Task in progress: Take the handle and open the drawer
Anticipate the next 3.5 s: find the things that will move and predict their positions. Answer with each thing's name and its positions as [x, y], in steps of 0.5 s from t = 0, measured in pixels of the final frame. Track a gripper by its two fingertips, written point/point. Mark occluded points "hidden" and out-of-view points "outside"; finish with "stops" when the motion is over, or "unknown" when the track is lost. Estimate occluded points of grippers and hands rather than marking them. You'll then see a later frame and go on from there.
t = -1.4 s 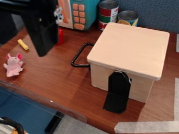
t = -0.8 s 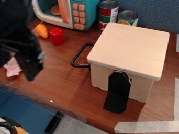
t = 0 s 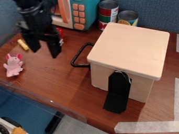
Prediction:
red-fronted wooden drawer with black handle: [125, 61] [125, 61] [125, 61] [125, 61] [125, 61] [115, 59] [90, 54] [85, 54]
black robot gripper: [55, 58]/[35, 52] [64, 59]/[47, 54] [75, 58]/[59, 53] [84, 56]/[69, 52] [83, 63]/[72, 59] [72, 59]/[67, 58] [49, 54]/[44, 53] [44, 55]/[38, 54]

